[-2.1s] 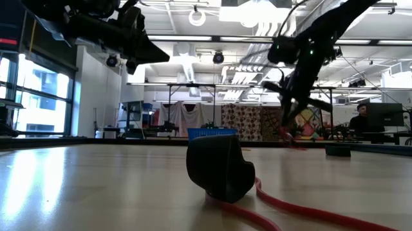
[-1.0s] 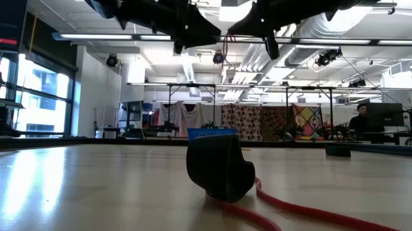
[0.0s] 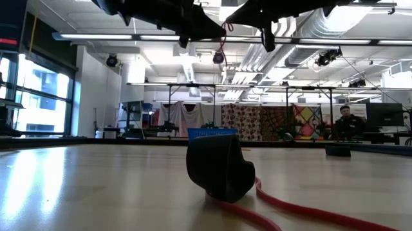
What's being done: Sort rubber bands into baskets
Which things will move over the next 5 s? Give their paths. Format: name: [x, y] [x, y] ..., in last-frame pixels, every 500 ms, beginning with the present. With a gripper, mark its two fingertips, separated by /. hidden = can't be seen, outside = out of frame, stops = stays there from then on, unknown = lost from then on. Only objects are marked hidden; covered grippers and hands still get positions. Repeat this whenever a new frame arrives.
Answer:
thin red rubber band: [225, 45] [196, 40] [162, 25] [133, 9] hidden hidden hidden hidden hidden hidden hidden
robot's left gripper: [225, 34]/[225, 33] [209, 26]/[209, 26] outside outside outside outside outside outside outside [148, 33]/[148, 33] [202, 61]/[202, 61]
robot's right gripper: [227, 21]/[227, 21] [226, 17]/[228, 26] [229, 23]/[230, 29] [234, 30]/[234, 30] [237, 21]/[237, 21] [237, 20]/[237, 20] [238, 16]/[238, 16] [240, 14]/[240, 14] [249, 40]/[249, 40] [297, 92]/[298, 93] [325, 116]/[331, 118]

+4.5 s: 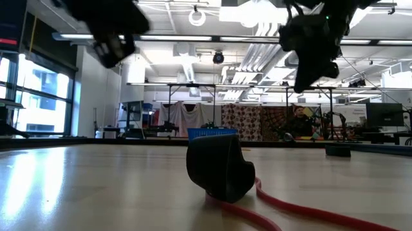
wide black rubber band: [338, 151] [336, 150] [335, 150] [311, 130] [257, 96] [224, 98] [216, 120] hidden hidden hidden hidden
robot's left gripper: [148, 33]/[148, 33] [202, 61]/[202, 61] [205, 56]/[205, 56] [196, 62]/[196, 62] [193, 66]/[193, 66] [184, 50]/[184, 50] [180, 49]/[180, 49] [180, 51]/[180, 51] [180, 51]/[180, 51] [179, 54]/[179, 54] [172, 43]/[172, 43]
robot's right gripper: [297, 92]/[298, 93] [325, 116]/[331, 118] [334, 154]/[344, 156] [319, 143]/[319, 143] [253, 88]/[253, 88] [220, 99]/[220, 99] [216, 121]/[216, 121] [219, 133]/[221, 133] [217, 130]/[225, 133] [217, 93]/[217, 93] [211, 85]/[211, 85]

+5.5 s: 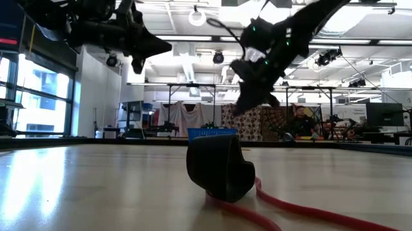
thin yellow rubber band: [245, 150] [245, 150] [245, 150] [245, 142] [246, 107] [246, 72] hidden hidden hidden hidden hidden
robot's left gripper: [172, 48]/[172, 48] [171, 56]/[171, 56] [171, 59]/[171, 59] [170, 61]/[170, 61] [170, 62]/[170, 62] stops
robot's right gripper: [234, 114]/[234, 114] [249, 135]/[254, 136] [244, 152]/[250, 153] [249, 150]/[249, 150] [242, 117]/[242, 117] [244, 60]/[244, 60] outside outside outside outside outside

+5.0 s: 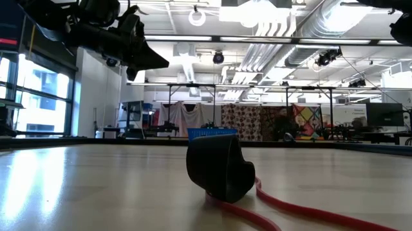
wide black rubber band: hidden hidden hidden hidden hidden hidden [370, 126] [260, 98] [221, 96] [212, 110] [212, 127]
robot's left gripper: [169, 65]/[169, 65] [168, 68]/[168, 68] [167, 71]/[167, 71] [167, 71]/[167, 71] [167, 71]/[167, 71] [167, 71]/[167, 71] [167, 70]/[167, 70] [167, 69]/[167, 69] [166, 70]/[166, 70] [165, 71]/[165, 71] [164, 74]/[164, 74]
robot's right gripper: outside outside/[411, 85] [391, 116]/[378, 120] outside outside outside [358, 120]/[358, 120] [242, 95]/[242, 95] [212, 85]/[212, 85] [209, 103]/[209, 103] [209, 122]/[209, 122]

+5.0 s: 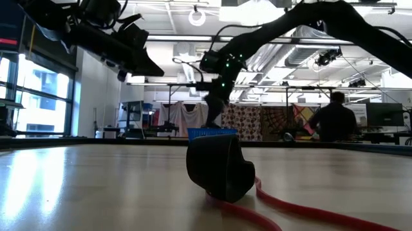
robot's right gripper: [209, 122]/[209, 122] [209, 134]/[209, 134] [206, 129]/[208, 128] [210, 116]/[213, 116] [208, 104]/[209, 105] [205, 103]/[205, 103] [197, 101]/[197, 101] [194, 114]/[194, 114] [216, 103]/[216, 103] [244, 86]/[244, 86] [272, 56]/[271, 59]

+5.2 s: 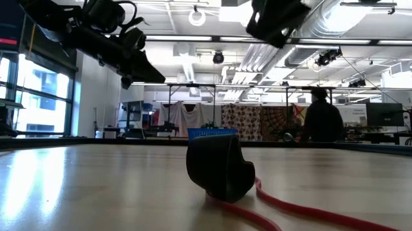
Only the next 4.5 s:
wide black rubber band: [220, 168] [220, 168] [208, 163] [197, 157] [185, 151] [176, 119] [198, 115] [215, 117] hidden hidden
robot's left gripper: [165, 80]/[165, 80] [164, 82]/[164, 82] [164, 82]/[164, 82] [164, 82]/[164, 82] [164, 82]/[164, 82] [164, 82]/[164, 82] [164, 79]/[164, 79] [159, 82]/[159, 82] [158, 84]/[158, 84] [158, 84]/[158, 84]
robot's right gripper: [272, 26]/[265, 41] [279, 50]/[256, 67] [260, 125]/[232, 119] [220, 168]/[203, 155] [189, 145]/[189, 145] [174, 112]/[174, 112] [197, 112]/[197, 112] [223, 118]/[223, 118] [224, 134]/[224, 134] [221, 133]/[225, 134]

